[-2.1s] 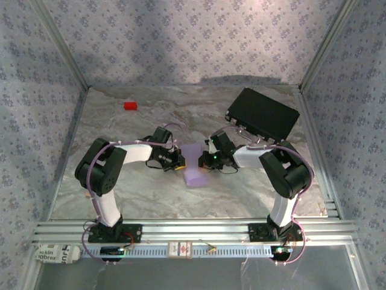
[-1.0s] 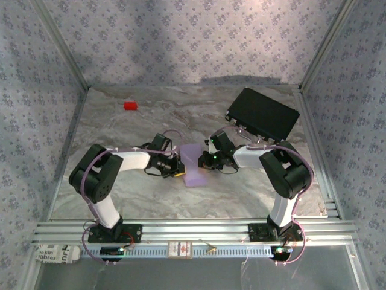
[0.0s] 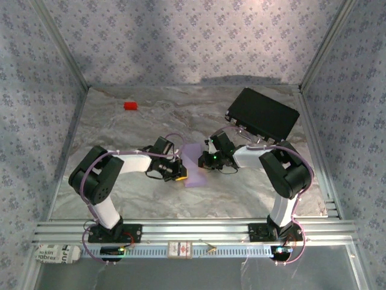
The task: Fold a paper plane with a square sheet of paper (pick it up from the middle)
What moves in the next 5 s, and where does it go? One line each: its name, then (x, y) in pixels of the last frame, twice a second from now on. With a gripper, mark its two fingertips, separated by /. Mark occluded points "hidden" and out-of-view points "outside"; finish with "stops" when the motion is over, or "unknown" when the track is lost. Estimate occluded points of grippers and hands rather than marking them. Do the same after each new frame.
robot's left gripper: (186, 177)/(187, 177) (188, 175)/(189, 175) (187, 182)/(188, 181) (188, 180)/(189, 180) (187, 184)/(188, 183) (182, 187)/(184, 187) (184, 181)/(185, 181) (189, 186)/(190, 186) (186, 188)/(188, 188) (183, 164)/(184, 164) (186, 155)/(188, 155)
robot's right gripper: (199, 165)/(199, 165) (199, 165)/(199, 165) (199, 166)/(199, 166) (199, 166)/(199, 166) (199, 166)/(200, 166) (199, 166)/(199, 166) (199, 166)/(199, 166) (199, 166)/(199, 166) (199, 166)/(199, 166) (199, 162)/(201, 162) (208, 156)/(213, 157)

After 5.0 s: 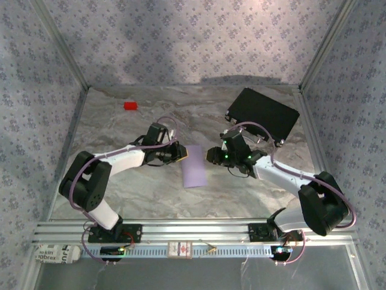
robot's left gripper: (186, 156)/(188, 155) (186, 154)/(188, 153) (185, 156)/(186, 155) (184, 159)/(186, 158) (185, 159)/(186, 158) (185, 159)/(186, 158) (185, 159)/(186, 158) (184, 157)/(189, 154) (182, 155)/(188, 152) (177, 162)/(184, 158) (180, 169)/(184, 167)
robot's right gripper: (208, 156)/(213, 157) (209, 160)/(214, 162) (205, 167)/(210, 169) (202, 170)/(209, 173) (199, 170)/(205, 173) (197, 163)/(201, 166) (198, 164)/(200, 165) (199, 165)/(199, 165) (204, 161)/(204, 161) (196, 162)/(197, 163) (196, 162)/(197, 163)

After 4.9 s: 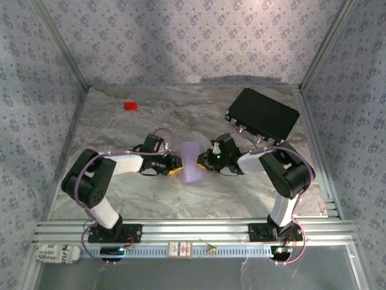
robot's left gripper: (178, 169)/(183, 167) (183, 169)/(186, 167) (185, 167)/(189, 165) (185, 162)/(192, 162) (197, 172)/(207, 182) (197, 168)/(205, 179) (199, 168)/(205, 177) (201, 169)/(205, 176) (202, 172)/(203, 174) (202, 169)/(202, 169) (199, 171)/(200, 171)
robot's right gripper: (196, 162)/(197, 163) (198, 162)/(199, 162) (201, 160)/(202, 162) (201, 158)/(202, 159) (202, 158)/(203, 159) (202, 158)/(203, 159) (202, 158)/(203, 158) (202, 158)/(203, 158) (203, 158)/(204, 159) (211, 154)/(215, 158) (206, 166)/(207, 166)

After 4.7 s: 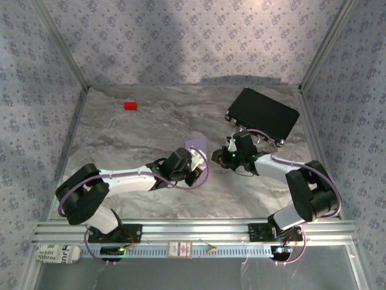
robot's right gripper: (211, 159)/(213, 160) (205, 169)/(206, 169) (203, 171)/(204, 171) (203, 175)/(203, 175) (201, 175)/(201, 175) (204, 175)/(204, 175) (202, 171)/(203, 171) (203, 173)/(203, 173) stops

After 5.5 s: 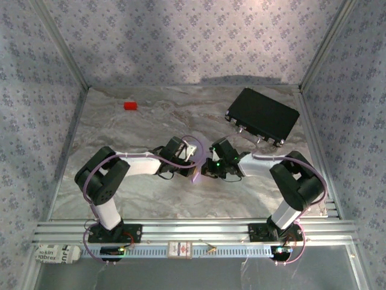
robot's right gripper: (202, 173)/(202, 173) (204, 174)/(204, 174) (204, 174)/(204, 174) (204, 174)/(204, 174) (204, 174)/(204, 174) (204, 174)/(204, 174) (205, 174)/(205, 174) (204, 174)/(205, 174) (203, 165)/(203, 165) (197, 162)/(197, 162) (200, 166)/(200, 166)

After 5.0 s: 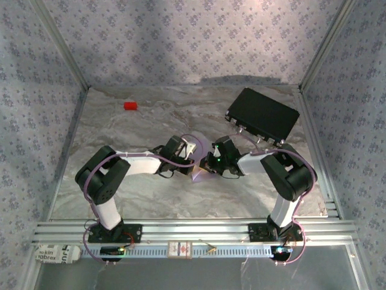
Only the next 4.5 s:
robot's left gripper: (193, 167)/(193, 167) (193, 167)/(193, 167) (193, 167)/(193, 167) (193, 167)/(193, 167) (193, 167)/(193, 167) (192, 165)/(194, 166) (192, 157)/(194, 158) (202, 170)/(203, 170) (202, 174)/(203, 174) (199, 178)/(200, 178)
robot's right gripper: (200, 166)/(200, 166) (203, 160)/(203, 160) (205, 158)/(205, 158) (208, 158)/(208, 158) (202, 159)/(202, 159) (202, 163)/(202, 163) stops

